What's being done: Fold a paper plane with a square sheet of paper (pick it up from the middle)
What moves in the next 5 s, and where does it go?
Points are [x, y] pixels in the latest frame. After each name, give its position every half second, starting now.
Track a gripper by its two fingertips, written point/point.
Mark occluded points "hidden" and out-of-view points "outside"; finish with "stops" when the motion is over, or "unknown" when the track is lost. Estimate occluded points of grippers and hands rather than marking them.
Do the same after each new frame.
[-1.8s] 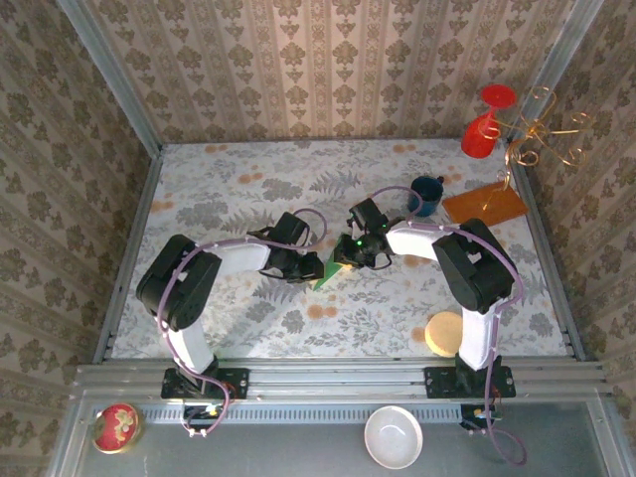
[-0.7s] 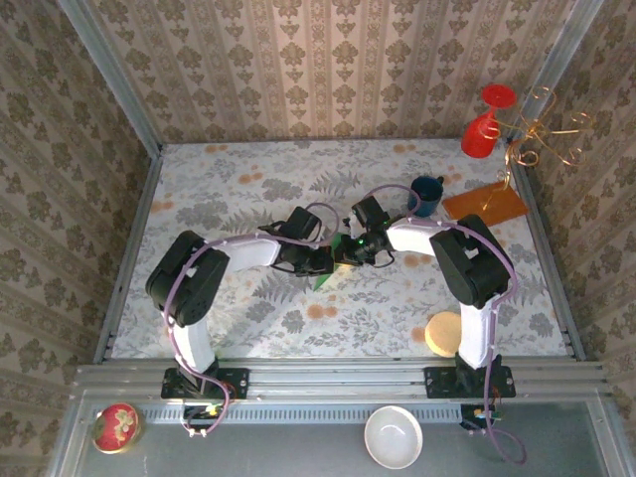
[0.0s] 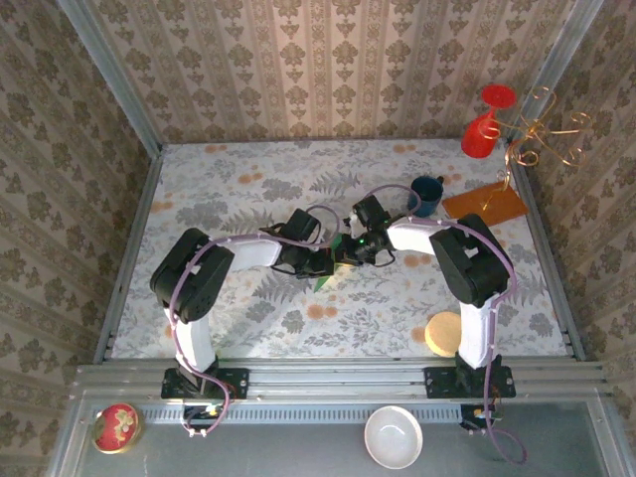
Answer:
green folded paper: [335, 256] [335, 256] [335, 256] [324, 266] stops
robot's left gripper: [332, 274]/[332, 274] [326, 283]/[326, 283] [315, 296]/[316, 296] [312, 279]/[312, 279] [316, 288]/[316, 288] [315, 288]/[316, 288] [315, 288]/[316, 288] [316, 289]/[316, 289] [317, 283]/[318, 283] [278, 255]/[293, 248] [244, 263]/[271, 253]
robot's right gripper: [337, 262]/[339, 262] [337, 262]/[339, 262] [337, 262]/[339, 262] [326, 274]/[328, 274] [324, 275]/[326, 275] [328, 261]/[331, 262] [329, 266]/[331, 266] [350, 250]/[352, 251] [362, 240]/[367, 242] [348, 251]/[365, 256] [320, 261]/[345, 266]

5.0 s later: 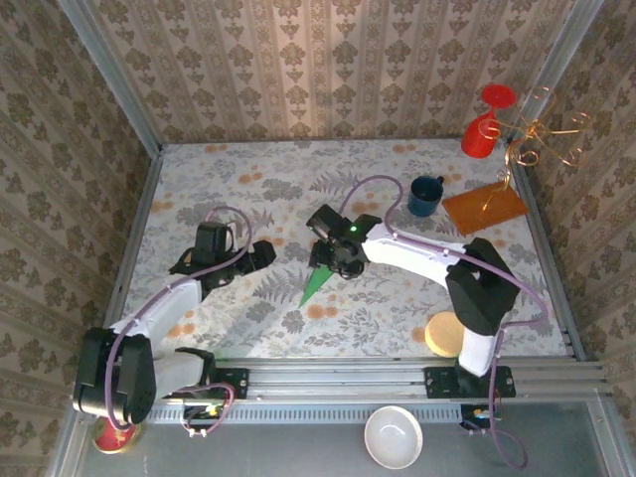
green folded paper: [324, 268] [324, 268] [324, 268] [324, 269] [322, 269] [309, 264] [310, 263] [321, 263] stops
robot's left gripper: [245, 263]/[271, 253] [239, 270]/[268, 260] [240, 270]/[268, 260] [240, 270]/[268, 261] [236, 272]/[264, 260] [229, 269]/[254, 254] [257, 271]/[279, 260] [291, 269]/[304, 263] [300, 262]/[309, 258] [306, 260]/[306, 259] [298, 254]/[299, 254]
robot's right gripper: [321, 261]/[345, 266] [319, 264]/[340, 269] [325, 266]/[339, 270] [330, 270]/[339, 272] [336, 263]/[337, 263] [309, 245]/[309, 245] [323, 257]/[324, 257] [332, 260]/[332, 260] [332, 259]/[332, 259] [333, 258]/[334, 258] [340, 253]/[341, 254]

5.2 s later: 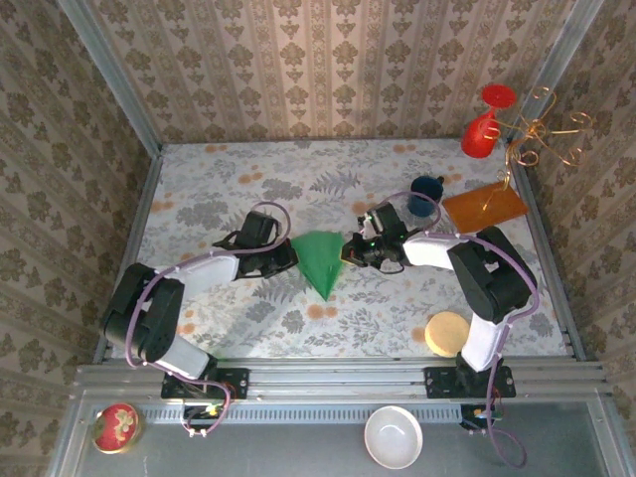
green folded paper: [318, 258] [318, 261] [317, 263] [317, 264] [317, 264] [317, 264] [318, 264] [322, 261] [336, 233] [335, 225] [333, 228]
robot's left gripper: [296, 260]/[296, 260] [298, 265]/[298, 265] [299, 265]/[299, 264] [301, 264]/[301, 264] [302, 264]/[302, 263] [302, 264]/[302, 264] [302, 264]/[302, 264] [289, 261]/[298, 256] [251, 265]/[272, 253] [246, 267]/[272, 253] [244, 269]/[273, 254]
robot's right gripper: [342, 256]/[343, 256] [341, 251]/[352, 254] [325, 275]/[340, 274] [312, 279]/[328, 276] [311, 284]/[327, 280] [317, 281]/[328, 278] [322, 277]/[331, 275] [329, 274]/[331, 274] [340, 240]/[342, 240] [339, 239]/[345, 238] [338, 240]/[348, 238]

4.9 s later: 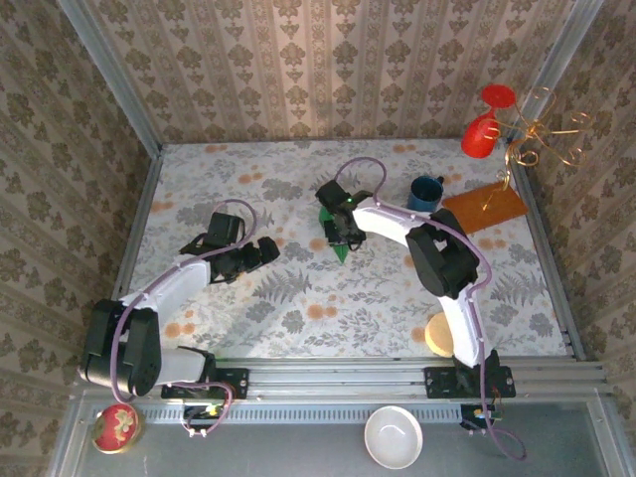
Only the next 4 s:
green folded paper: [334, 228] [331, 223] [331, 215] [332, 212] [335, 210] stops
robot's left gripper: [245, 269]/[273, 254] [244, 271]/[273, 256] [245, 273]/[273, 258] [245, 271]/[274, 256] [238, 257]/[267, 242] [178, 250]/[210, 231] [155, 259]/[189, 241] [180, 237]/[215, 231] [191, 230]/[224, 228]
robot's right gripper: [338, 240]/[347, 239] [338, 236]/[349, 235] [335, 225]/[349, 222] [335, 222]/[349, 220] [336, 203]/[356, 202] [412, 215]/[451, 223] [465, 232]/[501, 248] [450, 221]/[485, 231] [434, 222]/[469, 226]

